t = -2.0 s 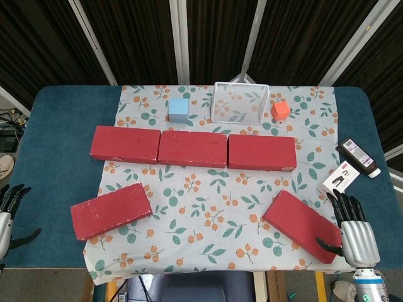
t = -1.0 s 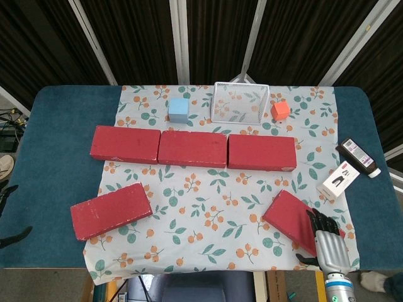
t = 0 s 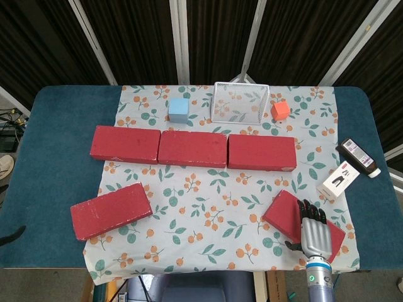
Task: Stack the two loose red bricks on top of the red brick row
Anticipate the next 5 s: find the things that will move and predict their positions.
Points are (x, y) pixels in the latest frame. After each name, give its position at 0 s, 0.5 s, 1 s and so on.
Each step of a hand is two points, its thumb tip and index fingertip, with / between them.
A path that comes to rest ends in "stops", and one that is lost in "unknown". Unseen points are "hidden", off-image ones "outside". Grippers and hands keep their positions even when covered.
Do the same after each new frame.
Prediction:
red brick: (304, 226) (304, 226) (305, 225) (305, 225) (305, 225) (300, 209) (283, 177) (255, 146) (236, 141) (229, 142) (226, 143)
left robot hand: (25, 226)/(9, 185) (28, 226)/(12, 185) (31, 226)/(16, 186) (33, 227)/(19, 186) (34, 228)/(21, 187) (33, 227)/(20, 186) (31, 224)/(16, 183) (28, 222)/(13, 182) stops
right robot hand: (285, 242)/(298, 200) (289, 239)/(302, 199) (290, 236)/(302, 197) (290, 236)/(302, 197) (290, 236)/(302, 197) (285, 223)/(294, 183) (272, 197)/(275, 154) (247, 165)/(240, 122) (230, 161)/(221, 118) (224, 161)/(214, 121) (221, 161)/(211, 122)

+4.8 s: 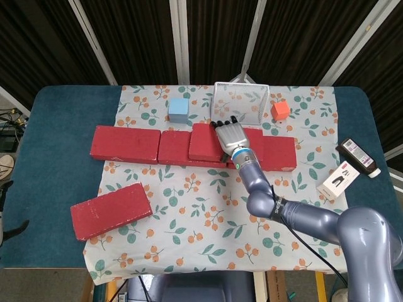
right robot hand: (222, 160)/(212, 122) (221, 161)/(211, 123) (220, 161)/(211, 123) (220, 162)/(210, 124) (220, 162)/(210, 124) (221, 162)/(210, 124) (221, 162)/(210, 125) (222, 162)/(211, 125) (224, 162)/(212, 125) (224, 162)/(211, 122) (232, 165)/(222, 122)

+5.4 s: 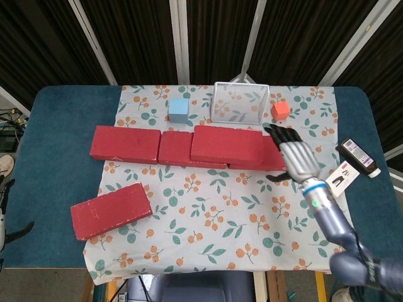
left robot hand: (34, 222)/(15, 179) (52, 230)/(33, 184) (71, 226)/(60, 179) (107, 220)/(108, 174) (119, 229)/(121, 185) (119, 232)/(121, 189) (118, 232)/(120, 189) (118, 228)/(119, 186) (115, 228)/(115, 187) (113, 229)/(113, 188) (113, 229)/(112, 188)
right robot hand: (266, 176)/(264, 128) (335, 218)/(360, 174) (339, 232)/(360, 187) (338, 231)/(360, 186) (339, 231)/(362, 186) stops

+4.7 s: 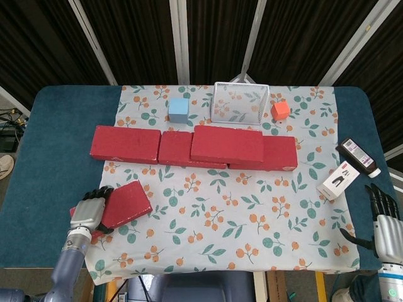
red brick: (111, 211) (110, 211) (108, 208) (108, 198) (119, 163) (127, 133) (136, 130) (142, 133) (147, 135) (152, 138) (156, 140)
left robot hand: (113, 230)/(113, 189) (112, 228)/(111, 188) (111, 225)/(110, 186) (110, 217)/(109, 177) (116, 182)/(124, 141) (123, 150)/(137, 111) (131, 145)/(145, 110) (136, 148)/(151, 113) (140, 150)/(156, 116) (145, 152)/(162, 119) (149, 154)/(166, 121)
right robot hand: (339, 228)/(365, 186) (340, 228)/(365, 185) (338, 228)/(363, 185) (339, 228)/(364, 185) (343, 225)/(369, 183) (349, 223)/(376, 183) (349, 222)/(376, 183) (349, 222)/(375, 183) (350, 222)/(378, 183) (352, 222)/(380, 183) (353, 222)/(382, 184)

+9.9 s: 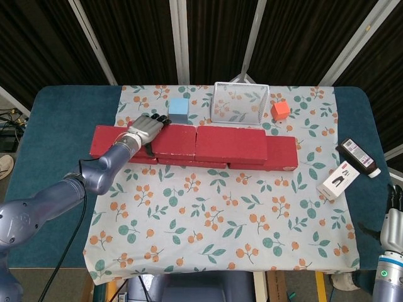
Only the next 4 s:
left robot hand: (154, 156)/(171, 121) (154, 156)/(171, 122) (155, 156)/(173, 121) (155, 154)/(173, 119) (154, 150)/(171, 114) (123, 150)/(137, 113) (108, 159)/(122, 124) (111, 165)/(124, 132) (116, 167)/(129, 134)

